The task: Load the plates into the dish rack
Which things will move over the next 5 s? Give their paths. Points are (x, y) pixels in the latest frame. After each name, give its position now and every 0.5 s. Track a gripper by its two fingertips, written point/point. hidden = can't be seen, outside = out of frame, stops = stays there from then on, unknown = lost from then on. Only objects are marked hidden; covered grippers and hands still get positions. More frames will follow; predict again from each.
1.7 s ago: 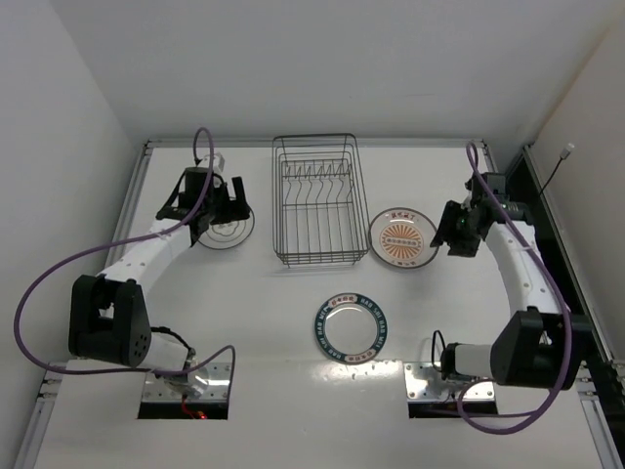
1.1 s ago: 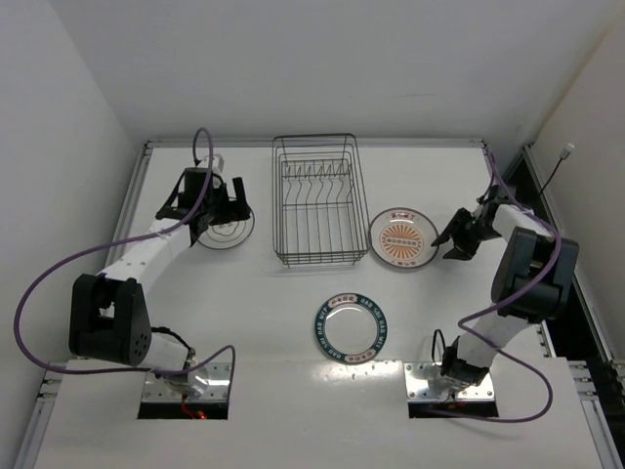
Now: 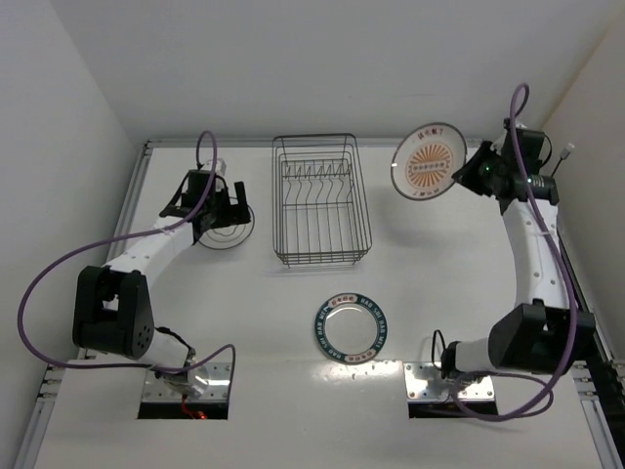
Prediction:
orange sunburst plate: (429, 161) (392, 163) (363, 163) (357, 160) (361, 160) (353, 165) (347, 167) stops
robot's left gripper: (220, 218)/(250, 214) (218, 220)/(248, 216) (213, 220)/(244, 216) (213, 221)/(244, 216) (213, 220)/(244, 216) (213, 220)/(244, 216) (213, 220)/(244, 216) (210, 220)/(241, 215) (220, 215)/(250, 210) (230, 219)/(258, 214) (233, 223)/(259, 217)
robot's right gripper: (454, 176)/(454, 176) (408, 166)/(409, 166) (384, 153)/(384, 154) (377, 149)/(377, 149) (383, 142)/(383, 142) (367, 150)/(367, 150) (354, 161)/(357, 160) (367, 191)/(384, 188) (386, 306)/(405, 313) (379, 316)/(389, 322) (376, 327)/(376, 327)

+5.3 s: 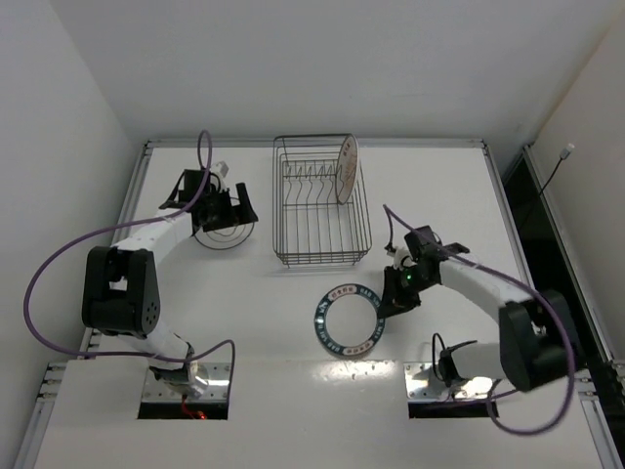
green-rimmed plate: (350, 320) (410, 183) (361, 156) (346, 149) (336, 157) (333, 168) (338, 172) stops
white plate with thin dark rim: (224, 223) (224, 223) (224, 223) (224, 223) (224, 223) (224, 223) (224, 223) (233, 219) (250, 220) (227, 198) (243, 180)
robot's left gripper: (230, 223)/(257, 218) (204, 222)/(234, 213) (199, 225)/(230, 215) (199, 224)/(230, 214) (199, 223)/(230, 213) (200, 224)/(231, 214) (189, 235)/(217, 221) (211, 233)/(228, 217) (229, 234)/(229, 234) (206, 210)/(206, 210) (222, 199)/(222, 199)
robot's right gripper: (379, 315)/(379, 316) (437, 202)/(437, 202) (381, 155)/(381, 155) (361, 145)/(361, 145) (352, 153)/(352, 153) (329, 174)/(337, 173) (347, 169)/(365, 166) (388, 222)/(406, 218) (388, 221)/(405, 218) (381, 226)/(397, 223) (339, 238)/(352, 233)

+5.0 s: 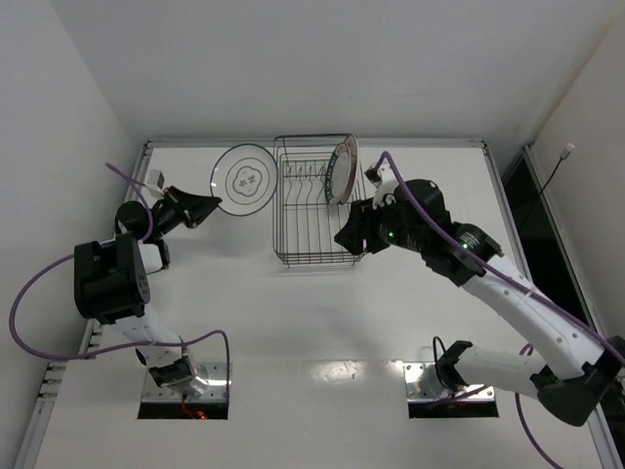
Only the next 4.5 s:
white plate with thin dark rim: (244, 180) (286, 198) (319, 177) (336, 138) (328, 163) (330, 161) (333, 162) (329, 167) stops
robot's left gripper: (223, 199)/(223, 199) (258, 208)/(258, 208) (262, 210)/(265, 203) (215, 206)/(239, 196) (206, 215)/(233, 204) (207, 217)/(234, 206) (207, 218)/(234, 207) (207, 219)/(234, 208) stops
robot's right gripper: (337, 237)/(349, 233) (306, 214)/(317, 213) (330, 195)/(330, 195) (348, 153)/(348, 153) (341, 173)/(341, 173) (340, 170)/(340, 170) (345, 167)/(345, 167) (339, 171)/(339, 171) (329, 185)/(337, 185) (363, 193)/(393, 192)

